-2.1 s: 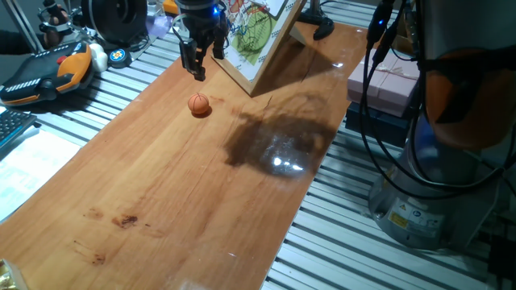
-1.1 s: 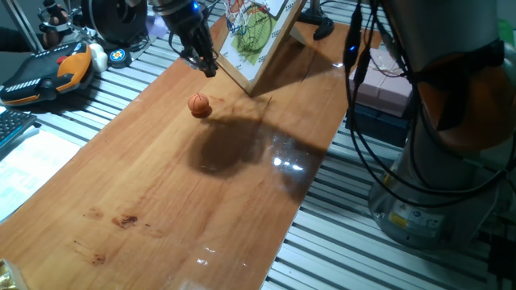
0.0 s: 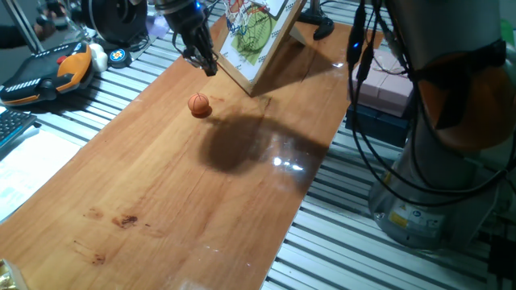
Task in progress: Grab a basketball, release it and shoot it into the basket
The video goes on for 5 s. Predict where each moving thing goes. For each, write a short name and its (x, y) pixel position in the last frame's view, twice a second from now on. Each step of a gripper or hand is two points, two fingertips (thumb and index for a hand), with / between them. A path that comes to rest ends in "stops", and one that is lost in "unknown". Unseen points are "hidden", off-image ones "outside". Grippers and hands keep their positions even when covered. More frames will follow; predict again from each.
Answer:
small orange basketball: (198, 103) (198, 103) (198, 103) (198, 103) (198, 103) (198, 103) (198, 103) (198, 102) (197, 101) (196, 99) (197, 91)
gripper: (212, 73)/(212, 73) (211, 73)/(211, 73) (211, 73)/(211, 73) (197, 84)/(201, 77) (185, 95)/(195, 78) (186, 105)/(197, 85) (190, 110)/(201, 88) (191, 113)/(202, 92) (194, 112)/(201, 96) (191, 105)/(197, 92) (197, 93)/(202, 78)

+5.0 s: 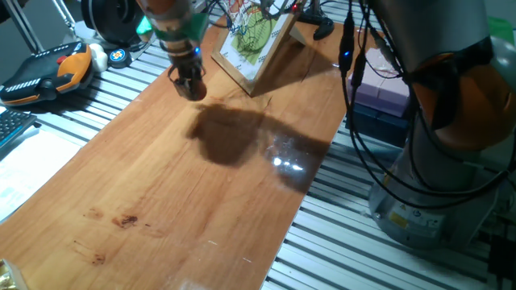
small orange basketball: (197, 91) (214, 69) (210, 60) (210, 60) (210, 59) (213, 36) (216, 18) hidden hidden hidden hidden
gripper: (193, 98)/(199, 83) (210, 79)/(215, 64) (206, 67)/(212, 52) (205, 67)/(213, 51) (205, 67)/(213, 50) (208, 51)/(216, 34) (214, 21)/(221, 6) outside outside outside outside

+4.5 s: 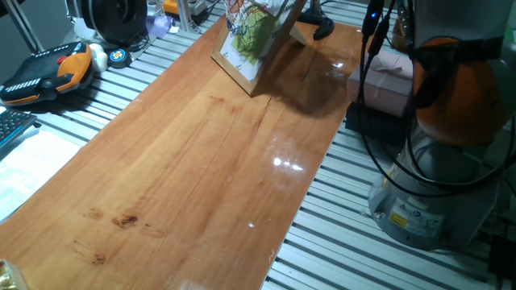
small orange basketball: hidden hidden hidden hidden hidden hidden hidden (170, 70) (163, 127) (163, 178) (175, 146)
human hand: outside outside outside outside outside outside outside outside outside (120, 151)/(141, 156) (161, 132)/(175, 134)

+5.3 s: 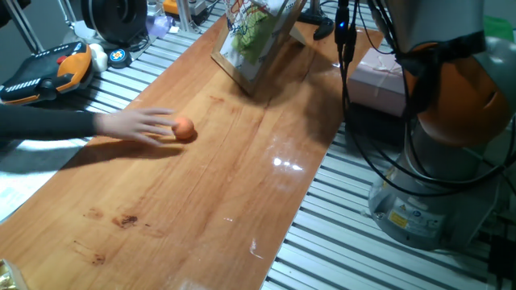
small orange basketball: (183, 128) (185, 121) (186, 113) (188, 108) (187, 108) (186, 109) (188, 108) stops
gripper: outside (221, 3)/(221, 3) (212, 29)/(216, 25) (190, 58)/(202, 45) (189, 59)/(200, 46) (188, 58)/(201, 47) (184, 62)/(199, 50) (176, 80)/(192, 67) (178, 97)/(193, 82) (181, 107)/(196, 92) (182, 108)/(196, 94)

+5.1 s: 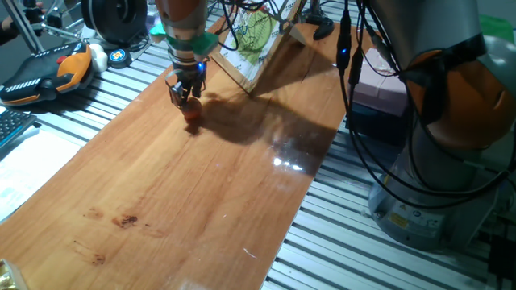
small orange basketball: (191, 108) (192, 109) (192, 109) (191, 110) (192, 110) (193, 110) (193, 110) (192, 110) (191, 106) (193, 92) (198, 71)
gripper: (183, 109)/(196, 95) (186, 109)/(194, 99) (189, 98)/(190, 98) (185, 98)/(192, 91) (182, 107)/(197, 93) (183, 113)/(201, 96) (182, 113)/(200, 96) (186, 113)/(196, 101) (186, 109)/(195, 98) (186, 98)/(195, 86) (192, 76)/(202, 64)

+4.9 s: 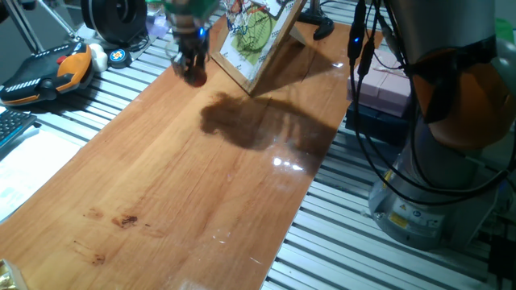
small orange basketball: (196, 77) (203, 52) (205, 34) (208, 28) (213, 11) hidden hidden hidden (237, 7) stops
gripper: (190, 80)/(200, 69) (200, 55)/(209, 43) (198, 39)/(208, 27) (198, 38)/(208, 26) (208, 14)/(218, 3) outside outside outside outside stops

